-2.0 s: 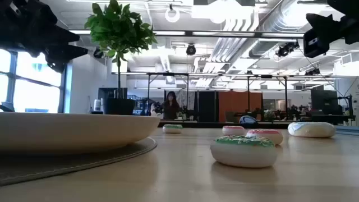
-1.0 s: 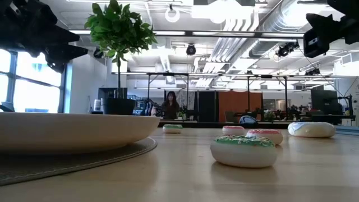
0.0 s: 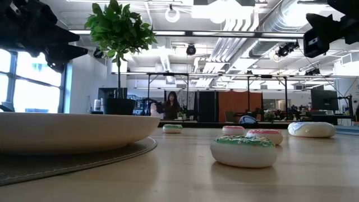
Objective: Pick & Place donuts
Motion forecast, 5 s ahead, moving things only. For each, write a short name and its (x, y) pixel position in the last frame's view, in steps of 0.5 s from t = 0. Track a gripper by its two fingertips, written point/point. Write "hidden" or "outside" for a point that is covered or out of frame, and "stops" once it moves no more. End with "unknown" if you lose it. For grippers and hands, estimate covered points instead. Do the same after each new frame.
large donut with pale blue icing: (312, 130) (312, 130) (312, 130) (312, 130) (312, 130) (312, 130) (312, 130) (311, 130) (309, 129) (279, 125) (208, 114)
robot's left gripper: (87, 52)/(79, 40) (87, 52)/(79, 40) (87, 52)/(79, 40) (87, 52)/(79, 40) (90, 54)/(85, 43) (93, 34)/(90, 24) (92, 40)/(92, 31) (95, 54)/(97, 47) (97, 52)/(99, 45) stops
robot's right gripper: (328, 1)/(307, 15) (328, 1)/(307, 15) (328, 1)/(307, 15) (328, 1)/(307, 15) (305, 11)/(293, 22) (287, 14)/(282, 23) (278, 57)/(278, 61) (319, 121)/(321, 119) (314, 132)/(315, 130) (273, 100)/(273, 100) (188, 56)/(188, 56)

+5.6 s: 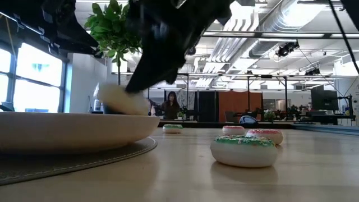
large donut with pale blue icing: (122, 101) (108, 110) (110, 115) stops
large pink donut: hidden hidden hidden hidden hidden hidden hidden (98, 78) (90, 89) (82, 100) (77, 107)
large cream plate: (61, 133) (70, 132) stops
robot's left gripper: (97, 52)/(99, 45) (97, 52)/(99, 45) (87, 66)/(90, 61) (79, 92)/(86, 91) (82, 116)/(90, 118) (86, 123)/(86, 124) (118, 86)/(119, 86) (92, 70)/(92, 70) (62, 109)/(59, 109) (62, 89)/(50, 87) (102, 72)/(99, 72)
robot's right gripper: (126, 94)/(126, 94) (115, 113)/(116, 114) (114, 85)/(116, 90) (182, 35)/(182, 37) (198, 29)/(199, 31) (204, 50)/(205, 50) (207, 48)/(208, 50) (207, 46)/(208, 49) (205, 45)/(206, 48) (205, 43)/(206, 47) (314, 16)/(303, 32)

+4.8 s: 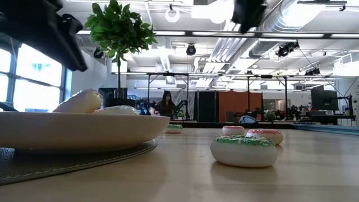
large green donut with chocolate drizzle: hidden hidden hidden hidden (198, 27) (168, 45) (133, 74) (120, 100) (117, 106) stops
robot's left gripper: (88, 70)/(81, 69) (110, 79)/(109, 79) (117, 76)/(117, 74) (117, 75)/(117, 74) (125, 70)/(125, 68) (128, 49)/(128, 46) (114, 47)/(115, 46) (106, 51)/(108, 51) (107, 51)/(108, 50) (124, 51)/(127, 49) (174, 92)/(178, 91)
robot's right gripper: (247, 24)/(243, 34) outside outside outside (255, 58)/(254, 59) (159, 53)/(159, 53) (134, 82)/(134, 83) (132, 101)/(135, 103) (153, 67)/(155, 76) (244, 52)/(240, 57) (275, 54)/(272, 58)

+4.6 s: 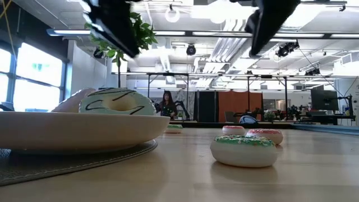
robot's left gripper: (137, 58)/(139, 55) (175, 103)/(179, 103) (172, 133)/(176, 134) (157, 114)/(157, 114) (84, 61)/(84, 61) outside outside outside outside outside outside
robot's right gripper: (257, 50)/(253, 56) (279, 57)/(276, 60) (278, 59)/(275, 61) (268, 59)/(267, 61) (250, 72)/(249, 76) (231, 57)/(227, 66) (239, 57)/(231, 67) (247, 100)/(237, 109) (173, 41)/(170, 50) (99, 42)/(103, 51) (16, 69)/(29, 77)

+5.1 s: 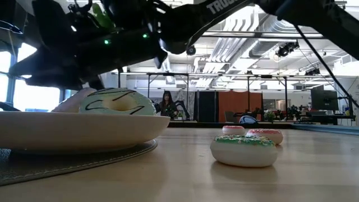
small green sprinkled donut: (243, 151) (243, 151) (243, 151) (243, 151) (243, 151) (222, 133) (186, 101) (115, 55) (41, 13) hidden hidden
robot's left gripper: outside outside outside outside (32, 61)/(21, 58) (39, 58)/(30, 56) (38, 56)/(34, 56) (53, 19)/(53, 16) (54, 15)/(55, 11) (54, 15)/(54, 12) (51, 17)/(51, 13)
robot's right gripper: (8, 69)/(22, 79) outside/(6, 75) outside/(1, 83) (24, 22)/(32, 35) (200, 32)/(194, 40) (250, 122)/(235, 123) (240, 151)/(236, 150) (105, 21)/(105, 22) (16, 31)/(16, 31) outside outside

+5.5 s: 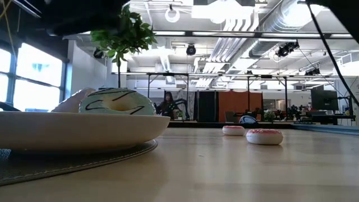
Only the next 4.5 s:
small pink sprinkled donut: (233, 131) (233, 131) (233, 131) (233, 131) (233, 131) (221, 115) (209, 100) (132, 82) (40, 63) hidden
robot's left gripper: (50, 17)/(51, 13) (75, 17)/(79, 12) (152, 38)/(155, 32) (206, 75)/(210, 72) (235, 118)/(240, 118) (232, 131)/(234, 131) (219, 105)/(220, 105) (164, 32)/(164, 31) (50, 59)/(50, 59) outside
robot's right gripper: (35, 26)/(48, 34) (222, 11)/(219, 17) (289, 51)/(282, 58) (319, 89)/(308, 95) (325, 93)/(314, 100) (289, 91)/(284, 94) (274, 83)/(271, 87) (250, 63)/(248, 70) (243, 82)/(241, 87) (246, 130)/(246, 130)

